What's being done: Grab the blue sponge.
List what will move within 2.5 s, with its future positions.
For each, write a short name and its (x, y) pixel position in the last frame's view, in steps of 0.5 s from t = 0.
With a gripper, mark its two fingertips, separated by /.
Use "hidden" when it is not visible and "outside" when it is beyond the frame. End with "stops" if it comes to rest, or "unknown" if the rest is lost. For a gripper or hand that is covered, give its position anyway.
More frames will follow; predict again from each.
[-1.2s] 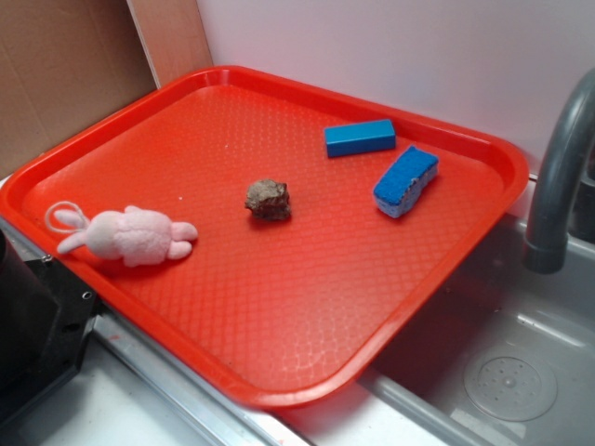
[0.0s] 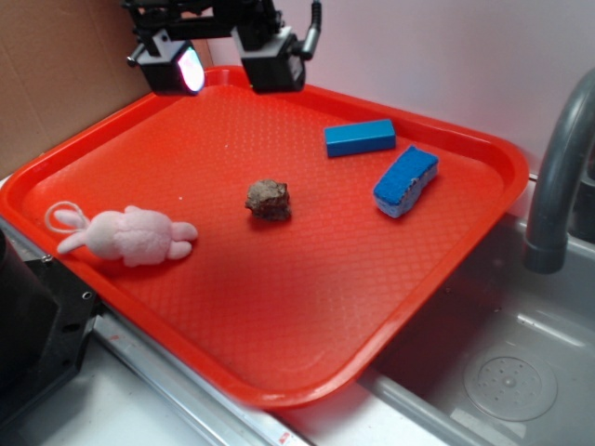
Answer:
blue sponge: (405, 181) (405, 181) (405, 181) (370, 162) (312, 130) (265, 104)
robot's right gripper: (193, 81)/(271, 74) (202, 79)/(279, 64) (315, 110)/(397, 108) (371, 161)/(447, 167) (359, 170)/(409, 176) (221, 68)/(264, 63)

